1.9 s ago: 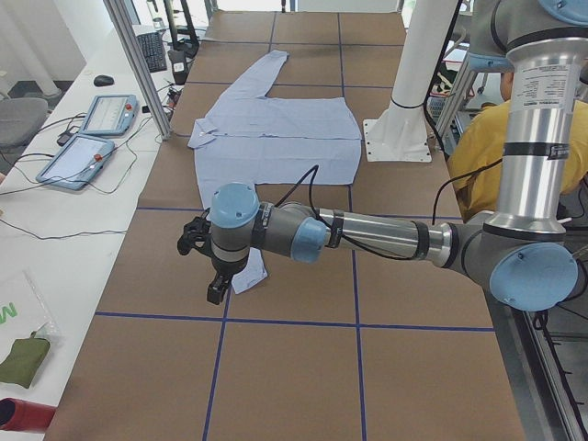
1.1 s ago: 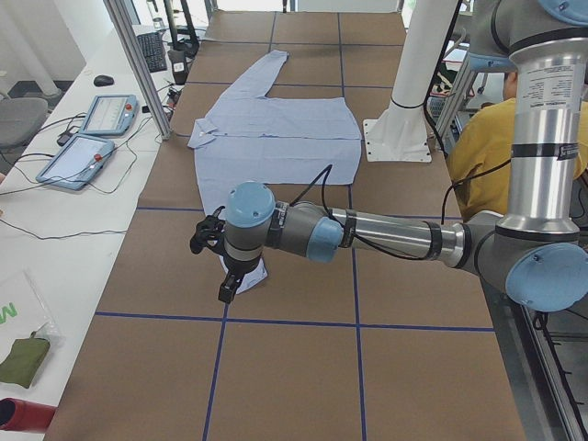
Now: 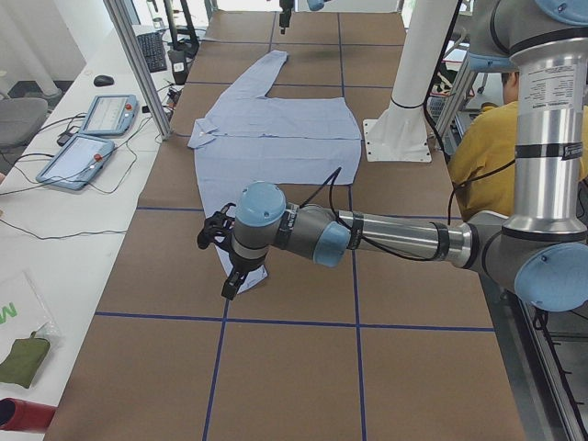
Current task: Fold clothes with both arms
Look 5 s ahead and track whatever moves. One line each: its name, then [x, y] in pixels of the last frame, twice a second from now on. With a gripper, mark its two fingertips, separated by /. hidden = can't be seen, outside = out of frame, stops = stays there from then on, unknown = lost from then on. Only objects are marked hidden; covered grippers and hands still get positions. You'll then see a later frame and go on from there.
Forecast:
robot's right gripper: [283, 34]/[287, 28] [281, 45]/[288, 40] [282, 51]/[289, 46] [283, 54]/[289, 49] [281, 56]/[287, 51] [283, 56]/[285, 54] [282, 53]/[282, 53] [262, 54]/[263, 54] [242, 88]/[243, 88] [238, 119]/[239, 119] [242, 130]/[243, 129]

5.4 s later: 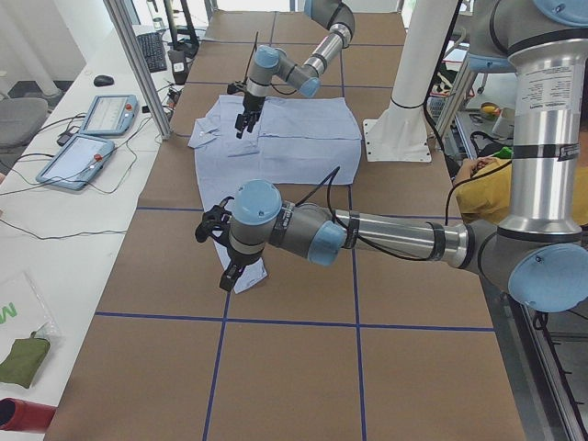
light blue shirt: [264, 161] [264, 161] [264, 161] [264, 161] [264, 161] [264, 161] [264, 159] [265, 157] [266, 155] [268, 148] [271, 142]
robot's left gripper: [230, 285]/[248, 256] [224, 275]/[234, 246] [236, 279]/[239, 252] [248, 285]/[247, 261] [253, 287]/[252, 267] [255, 284]/[254, 269] [256, 282]/[256, 270] [257, 277]/[257, 276] [253, 234]/[253, 234] [239, 145]/[239, 145] [249, 101]/[249, 101]
robot's right gripper: [239, 138]/[248, 133] [229, 126]/[242, 121] [230, 104]/[244, 100] [232, 101]/[245, 97] [234, 98]/[247, 94] [235, 99]/[247, 94] [235, 99]/[248, 95] [235, 99]/[248, 95] [234, 98]/[247, 94] [232, 82]/[244, 79] [238, 57]/[248, 54]

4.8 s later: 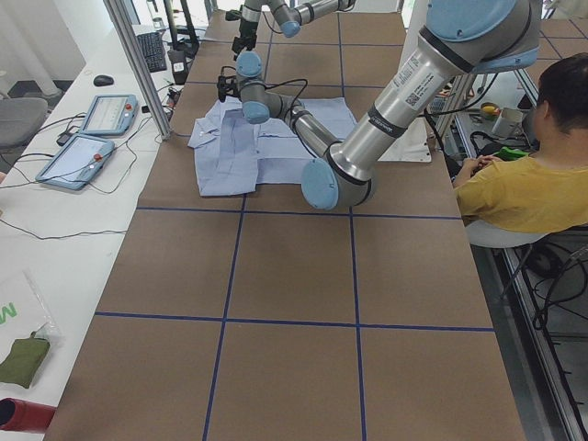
robot's left gripper: [246, 111]/[246, 110] [254, 91]/[254, 91] [261, 96]/[261, 87] [271, 105]/[271, 85] [276, 121]/[277, 100] [271, 133]/[273, 112] [271, 136]/[273, 115] [271, 137]/[273, 116] [271, 137]/[273, 117] [276, 141]/[274, 120] [318, 161]/[312, 142]
robot's right gripper: [236, 63]/[246, 59] [240, 54]/[249, 51] [241, 55]/[250, 51] [254, 64]/[264, 61] [294, 86]/[304, 83] [327, 98]/[337, 94] [334, 102]/[343, 97] [335, 102]/[343, 97] [338, 100]/[341, 99] stops

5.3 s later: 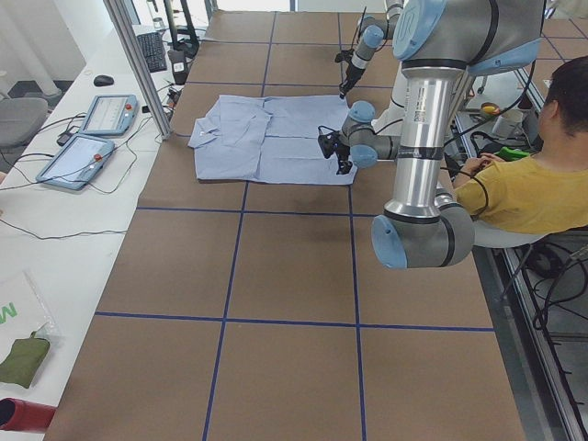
light blue shirt: [275, 140] [275, 140] [275, 140] [275, 140] [272, 139] [267, 137] [262, 136] [257, 135] [251, 135] [246, 136] [242, 136]
robot's left gripper: [337, 173]/[330, 155] [352, 186]/[345, 170] [353, 187]/[346, 172] [352, 188]/[346, 175] [349, 184]/[348, 182] [348, 175]/[348, 175] [341, 147]/[341, 147] [299, 132]/[298, 132] [272, 129]/[272, 129] [245, 142]/[245, 142] [221, 157]/[221, 156]
robot's right gripper: [341, 98]/[341, 98] [342, 98]/[342, 98] [341, 98]/[342, 98] [342, 98]/[342, 98] [342, 98]/[342, 98] [341, 98]/[342, 98] [331, 88]/[332, 88] [301, 70]/[301, 70] [281, 56]/[281, 56] [259, 60]/[259, 61] [243, 74]/[243, 74]

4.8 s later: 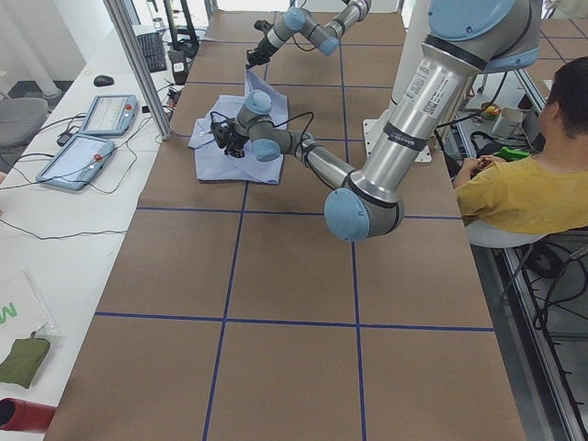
robot's left gripper: [227, 153]/[227, 153] [212, 164]/[212, 164] [201, 174]/[201, 167] [200, 180]/[199, 167] [201, 175]/[200, 162] [203, 177]/[202, 162] stops
robot's right gripper: [247, 69]/[247, 69] [238, 85]/[238, 85] [232, 94]/[233, 94] [225, 93]/[231, 92] [223, 81]/[232, 80] [256, 86]/[266, 85] [271, 96]/[280, 94] [274, 99]/[284, 97] [277, 97]/[287, 95] [280, 100]/[289, 98] [284, 100]/[284, 100]

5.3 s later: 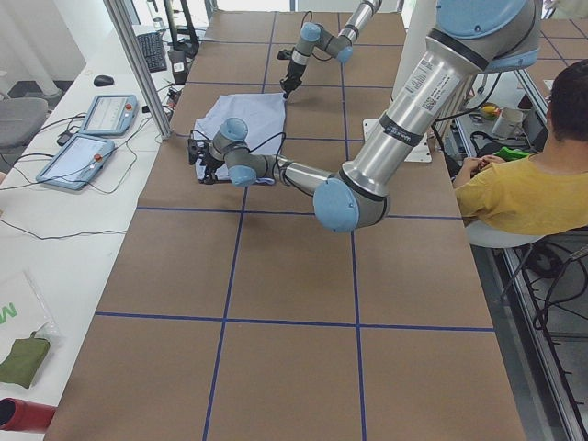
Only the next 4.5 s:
light blue shirt: [241, 137] [254, 130] [277, 126] [303, 121] [313, 119] [313, 119] [313, 119] [312, 120] [310, 122] [308, 124]
robot's left gripper: [204, 182]/[202, 166] [205, 179]/[204, 163] [227, 174]/[226, 157] [275, 165]/[272, 148] [303, 167]/[298, 149] [309, 162]/[303, 145] [307, 164]/[301, 149] [305, 168]/[300, 155] [299, 165]/[298, 163] [279, 171]/[279, 171]
robot's right gripper: [285, 98]/[285, 98] [300, 90]/[300, 90] [342, 89]/[342, 89] [372, 88]/[372, 88] [341, 84]/[348, 81] [313, 80]/[324, 77] [306, 80]/[318, 78] [304, 81]/[316, 79] stops

